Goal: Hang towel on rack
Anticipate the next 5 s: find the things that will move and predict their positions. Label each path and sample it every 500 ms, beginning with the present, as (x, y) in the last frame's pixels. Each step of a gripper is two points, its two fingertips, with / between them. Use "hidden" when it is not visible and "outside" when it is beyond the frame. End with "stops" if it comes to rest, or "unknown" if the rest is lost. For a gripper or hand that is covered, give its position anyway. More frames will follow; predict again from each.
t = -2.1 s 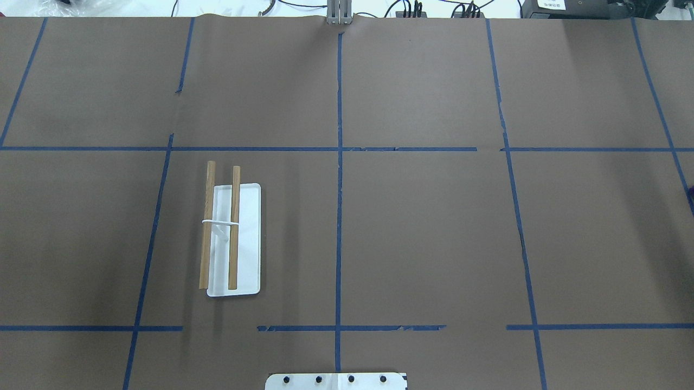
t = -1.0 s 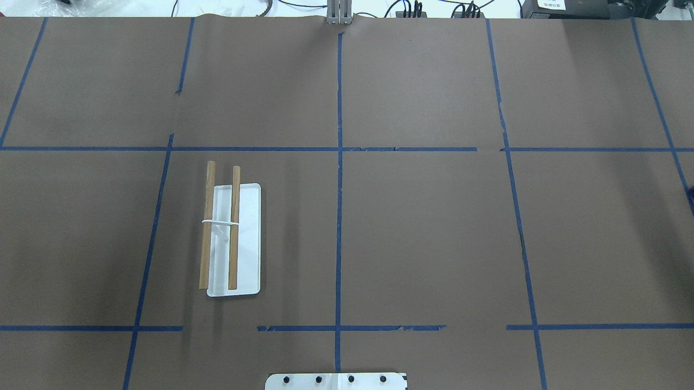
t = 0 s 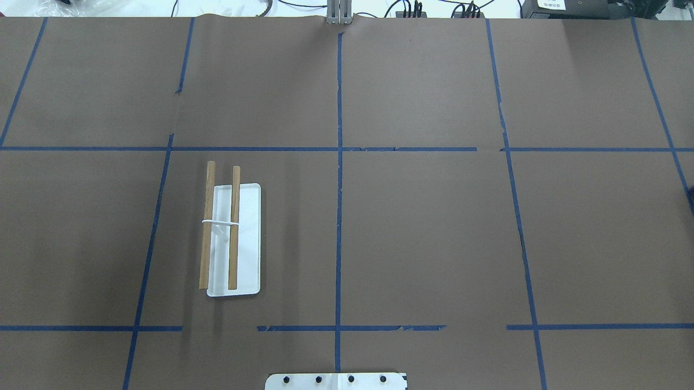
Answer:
purple towel: (692, 194) (692, 194) (692, 194) (692, 193) (692, 191) (690, 188) (690, 160) (666, 97) (573, 83) (465, 96) (391, 128)
robot's left gripper: outside outside outside outside outside outside outside outside outside outside (9, 53)/(38, 48)
robot's right gripper: outside outside outside outside outside outside outside outside (574, 63)/(577, 62) (452, 75)/(455, 74) (382, 107)/(385, 107)

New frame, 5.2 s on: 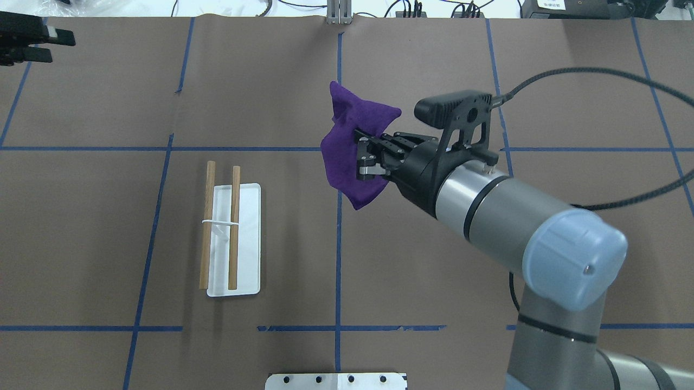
purple towel: (355, 143) (344, 158) stops
robot's left gripper: (49, 55)/(72, 41) (149, 66)/(165, 30) (255, 103)/(272, 60) (303, 119)/(322, 76) (317, 127)/(338, 86) (326, 131)/(349, 89) (328, 135)/(351, 95) (327, 136)/(350, 96) (328, 136)/(351, 95) (333, 139)/(357, 98) (336, 142)/(360, 103)
robot's right gripper: (359, 134)/(363, 133) (341, 159)/(345, 159) (340, 162)/(343, 160) (340, 162)/(343, 161) (339, 162)/(343, 161) (339, 162)/(343, 160) (342, 160)/(345, 159) stops

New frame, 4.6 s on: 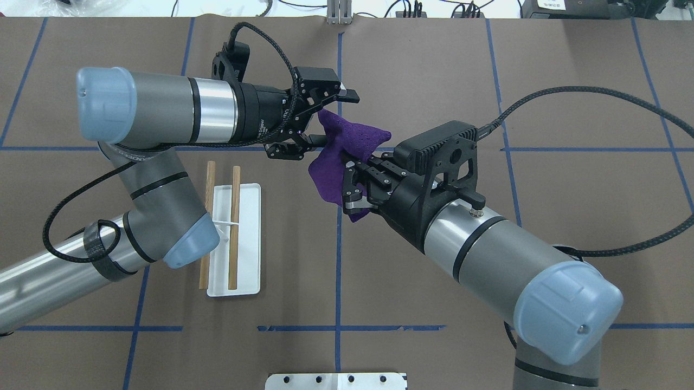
purple towel: (345, 161) (344, 163) (345, 165) (340, 166) (336, 167) (336, 174) (334, 173) (322, 149) (304, 136) (282, 179) (262, 210)
robot's left gripper: (333, 139)/(357, 98) (337, 142)/(360, 104) (350, 130)/(356, 121) (352, 127)/(353, 125) (352, 127)/(353, 126) (352, 127)/(353, 126) (352, 126)/(353, 124) (338, 111)/(339, 110) (316, 77)/(317, 75) (282, 121)/(283, 120) (241, 176)/(243, 175)
robot's right gripper: (345, 157)/(348, 155) (344, 156)/(347, 155) (343, 156)/(347, 154) (340, 157)/(350, 152) (324, 168)/(375, 148) (337, 173)/(389, 151) (390, 193)/(440, 168) (473, 210)/(520, 185) (591, 178)/(641, 160) (678, 163)/outside outside

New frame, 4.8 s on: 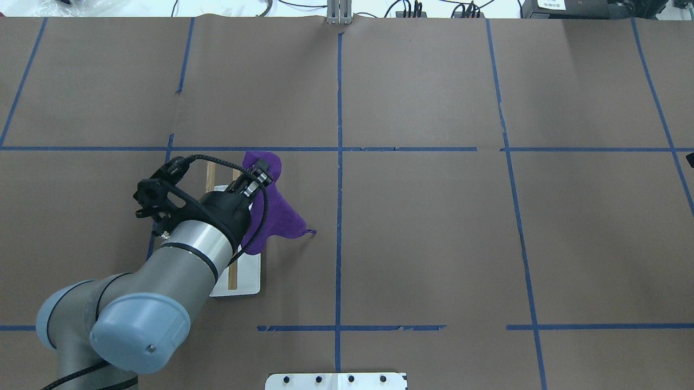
purple towel: (267, 208) (253, 215) (239, 221) (229, 226) stops
robot's left gripper: (261, 163)/(262, 162) (193, 184)/(194, 183) (152, 191)/(154, 190) (142, 207)/(170, 192) (142, 215)/(184, 199) (139, 190)/(186, 183) (104, 156)/(154, 161) (16, 114)/(67, 127) outside outside outside

